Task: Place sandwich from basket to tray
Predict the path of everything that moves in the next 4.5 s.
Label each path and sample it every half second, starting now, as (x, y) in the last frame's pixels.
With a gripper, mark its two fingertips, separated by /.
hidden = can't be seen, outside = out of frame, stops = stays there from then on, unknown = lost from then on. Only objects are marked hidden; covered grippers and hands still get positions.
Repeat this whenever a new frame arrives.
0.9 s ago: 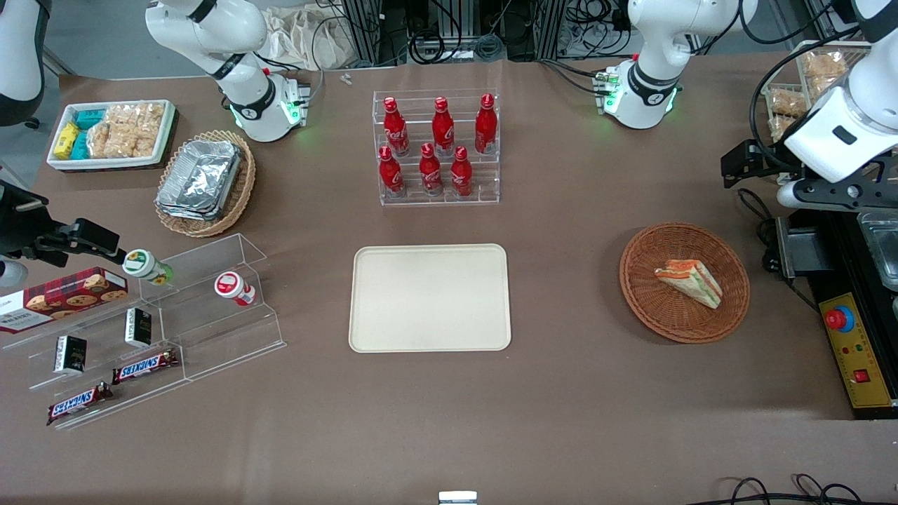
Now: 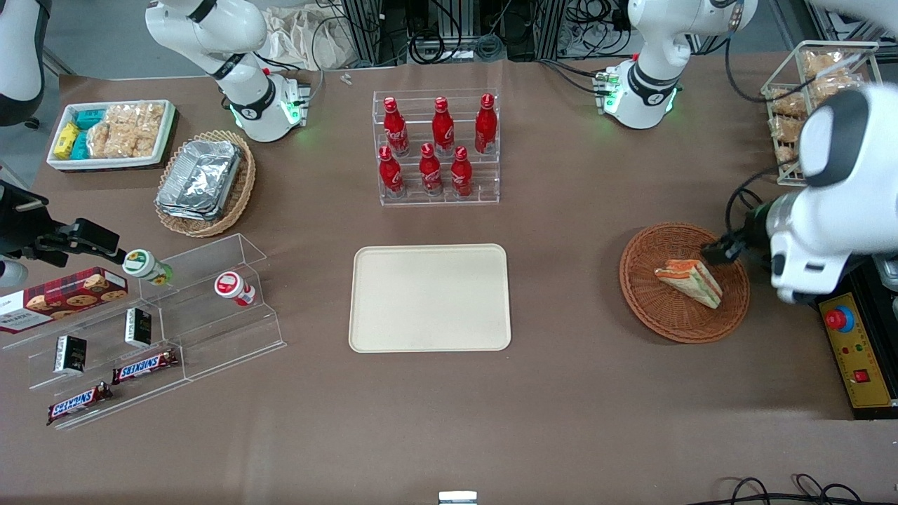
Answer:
wrapped triangular sandwich: (690, 282) (690, 282) (690, 282) (690, 282) (696, 257) (573, 252) (499, 272) (488, 285) stops
right gripper: (758, 272)/(763, 255) (728, 282)/(736, 265) (697, 292)/(708, 275) (694, 292)/(706, 276) (699, 270)/(712, 253) (569, 264)/(589, 259) (489, 284)/(510, 284) (478, 298)/(500, 298) (531, 287)/(556, 286) (607, 267)/(634, 264)

